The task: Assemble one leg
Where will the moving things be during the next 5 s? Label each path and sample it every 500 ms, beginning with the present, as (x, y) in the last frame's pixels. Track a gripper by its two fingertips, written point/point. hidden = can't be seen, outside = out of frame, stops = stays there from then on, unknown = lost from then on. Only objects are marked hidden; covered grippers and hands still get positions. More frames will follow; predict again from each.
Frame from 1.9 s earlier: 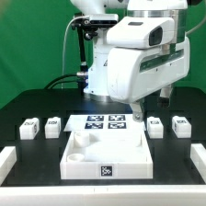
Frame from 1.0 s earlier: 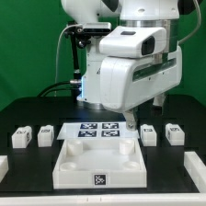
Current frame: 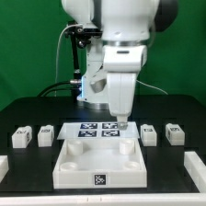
white square tabletop: (100, 164) (100, 164) (100, 164) (101, 161) (102, 160) (125, 170) (147, 176) (151, 175) stops
gripper: (122, 128)/(123, 116) (102, 143)/(100, 130) (102, 149)/(101, 138) (102, 144)/(102, 142) (102, 144)/(101, 142) (117, 153)/(116, 152) (141, 160)/(141, 159) (145, 160)/(144, 159) (146, 167)/(142, 153) (146, 168)/(142, 153) (158, 145)/(159, 131)

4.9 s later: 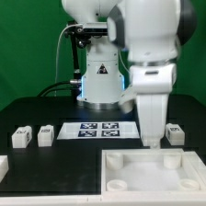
white table leg with tags: (175, 135) (175, 135) (175, 135) (175, 135) (175, 135) (175, 135) (175, 135) (176, 134) (179, 134) (180, 133) (171, 105)
gripper: (152, 154)/(151, 140) (182, 130)/(191, 119) (176, 127)/(199, 120) (170, 124)/(196, 119) (163, 125)/(191, 121) (167, 123)/(196, 120) (169, 130)/(197, 127) (168, 135)/(194, 132) (175, 134)/(187, 132) (175, 134)/(187, 133) (167, 112)/(180, 109)

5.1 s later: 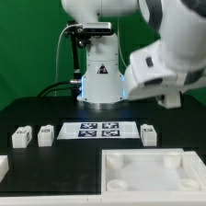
white table leg with tags: (169, 98) (171, 93) (166, 80) (158, 87) (174, 116) (185, 141) (191, 159) (190, 164) (189, 165) stops
gripper: (164, 102)/(177, 99) (165, 92)/(179, 90) (157, 75)/(174, 72) (148, 78)/(165, 76) (164, 109)/(183, 106) (180, 136)/(198, 133) (179, 150)/(197, 147) (179, 157)/(197, 154) (172, 159)/(203, 153) (168, 160)/outside (168, 145)/outside

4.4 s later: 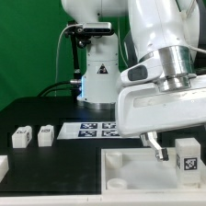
gripper: (168, 160)/outside (169, 152)/outside (164, 147)/(204, 139) (170, 151)/outside (171, 156)/outside (181, 152)/(203, 150) (184, 151)/(203, 156) (186, 150)/(198, 155) (174, 148)/outside (169, 153)/outside (170, 158)/(203, 149)

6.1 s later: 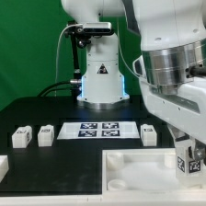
gripper: (183, 150)/(195, 156) (185, 148)/(200, 158) (174, 152)/outside (170, 157)/outside (182, 155)/(203, 154) (179, 153)/(196, 157) (190, 150)/(196, 159) (185, 150)/outside (175, 155)/outside (173, 160)/outside (182, 158)/(203, 159)

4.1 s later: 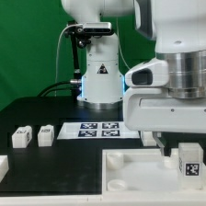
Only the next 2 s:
white square tabletop: (151, 175) (151, 175) (151, 175) (151, 175) (152, 169)
gripper: (172, 155)/outside (176, 160)/outside (182, 158)/(202, 160) (183, 155)/(194, 162) (189, 153)/(189, 162)

